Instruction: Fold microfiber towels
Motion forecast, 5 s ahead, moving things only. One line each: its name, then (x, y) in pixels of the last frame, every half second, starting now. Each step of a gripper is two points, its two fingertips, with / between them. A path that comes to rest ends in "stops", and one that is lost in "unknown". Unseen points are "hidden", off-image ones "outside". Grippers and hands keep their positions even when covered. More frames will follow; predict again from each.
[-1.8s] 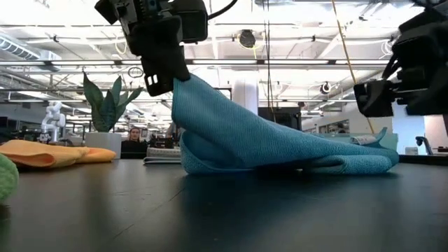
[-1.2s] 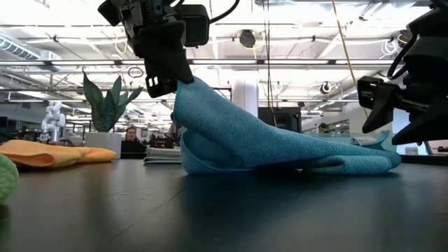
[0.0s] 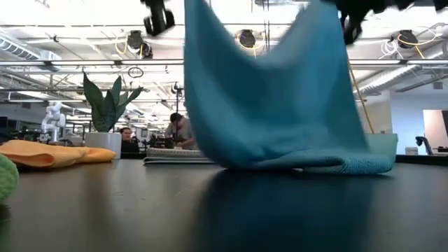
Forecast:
blue microfiber towel: (280, 104) (255, 74) (247, 65) (266, 89) (270, 122) (283, 150) (286, 155) (287, 161) (288, 166) stops
left gripper: (197, 0)/(192, 0) outside outside (105, 0)/(98, 0) (107, 15)/(99, 17) (148, 109)/(142, 109) (157, 120)/(152, 120) (169, 138)/(163, 137) (180, 155)/(175, 153) (193, 142)/(187, 141) (205, 122)/(200, 121)
right gripper: (322, 0)/(325, 0) outside outside outside (428, 20)/(417, 14) (334, 94)/(336, 91) (325, 113)/(326, 109) (322, 126)/(322, 123) (318, 140)/(318, 137) (336, 131)/(336, 124) (358, 116)/(360, 105)

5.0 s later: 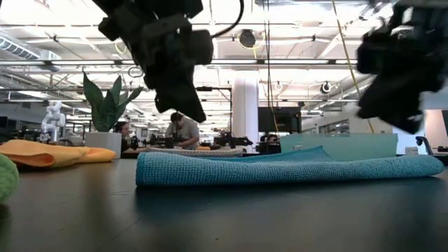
blue microfiber towel: (288, 168) (288, 168) (279, 171) (298, 171) (308, 170) (308, 170) (326, 176) (343, 179) (354, 181) (354, 181) (352, 185)
left gripper: (205, 122)/(200, 121) (197, 164)/(192, 162) (189, 161)/(182, 160) (216, 153)/(211, 152) (259, 113)/(254, 112) (268, 151)/(264, 150) (253, 161)/(249, 160) (253, 107)/(248, 108) (285, 56)/(278, 61) (259, 139)/(289, 129) (225, 201)/(270, 183)
right gripper: (358, 116)/(360, 105) (414, 162)/(407, 160) (421, 172)/(412, 169) (370, 160)/(364, 158) (363, 115)/(357, 113) (379, 152)/(371, 146) (428, 192)/(417, 188) outside outside outside outside

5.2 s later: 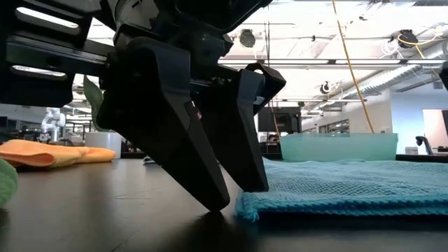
blue microfiber towel: (351, 188) (350, 188) (356, 189) (355, 144) (346, 117) (335, 149) (330, 156) (330, 159) (328, 160) (326, 161) (323, 161)
left gripper: (220, 208)/(262, 190) (222, 209)/(261, 191) (242, 211)/(263, 196) (267, 121)/(270, 114) (270, 60)/(266, 59) (250, 116)/(246, 117) (237, 112)/(233, 116) (248, 101)/(244, 107) (253, 118)/(249, 123) (249, 136)/(244, 139) (244, 155)/(239, 155)
right gripper: outside outside outside outside (395, 74)/(391, 71) (349, 128)/(345, 125) (341, 146)/(337, 142) (340, 152)/(337, 149) (342, 156)/(339, 153) (345, 156)/(342, 153) (349, 155)/(345, 153)

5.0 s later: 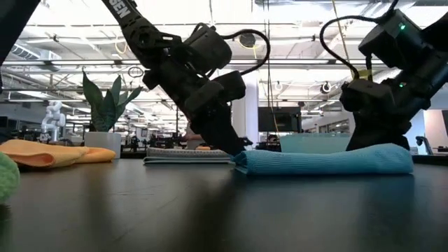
left gripper: (244, 155)/(239, 155) (258, 136)/(254, 139) (272, 118)/(268, 123) (273, 138)/(269, 142) (283, 126)/(279, 130) (269, 147)/(261, 150) (261, 153)/(251, 155) (237, 110)/(230, 117) (240, 116)/(226, 129) (250, 133)/(230, 151) (258, 144)/(236, 161)
right gripper: (349, 155)/(345, 153) (370, 138)/(366, 135) (391, 120)/(386, 117) (380, 142)/(375, 138) (381, 132)/(376, 129) (366, 145)/(362, 142) (350, 153)/(346, 149) (355, 140)/(351, 137) (356, 139)/(362, 142) (354, 141)/(373, 152) (350, 146)/(371, 157)

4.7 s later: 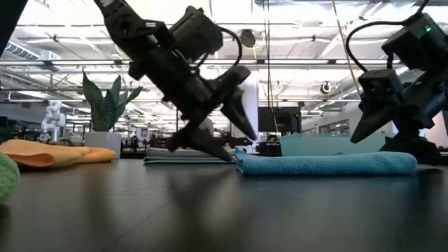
blue microfiber towel: (326, 164) (326, 163) (326, 162) (316, 155) (248, 106) (210, 119) (189, 130) (193, 136) (196, 142) (198, 145) (199, 145)
left gripper: (255, 139)/(232, 160) (259, 148)/(239, 161) (264, 156)/(246, 161) (256, 142)/(249, 143) (218, 85)/(213, 85) (190, 100)/(186, 99) (172, 114)/(169, 113) (170, 126)/(166, 126) (176, 127)/(171, 129) (174, 134)/(169, 136) (167, 143)/(163, 144)
right gripper: (353, 142)/(378, 155) (348, 148)/(366, 157) (344, 154)/(354, 160) (329, 137)/(334, 139) (282, 81)/(286, 83) (243, 96)/(247, 97) (221, 109)/(225, 110) (224, 121)/(228, 122) (225, 130)/(229, 130) (224, 131)/(232, 134) (228, 120)/(237, 127)

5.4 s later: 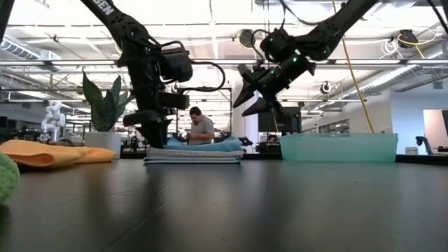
left gripper: (162, 149)/(158, 149) (162, 149)/(158, 149) (159, 146)/(155, 145) (168, 135)/(164, 135) (170, 135)/(166, 136) (162, 141)/(158, 141) (173, 121)/(170, 122) (165, 115)/(161, 116) (156, 108)/(152, 109) (145, 105)/(141, 106) (100, 145)/(96, 145)
right gripper: (234, 106)/(242, 115) (234, 108)/(243, 117) (224, 111)/(230, 119) (221, 125)/(225, 128) (220, 138)/(223, 139) (230, 143)/(233, 145) (221, 122)/(224, 122) (228, 111)/(231, 112) (235, 99)/(239, 101) (244, 88)/(247, 91) (263, 77)/(267, 81)

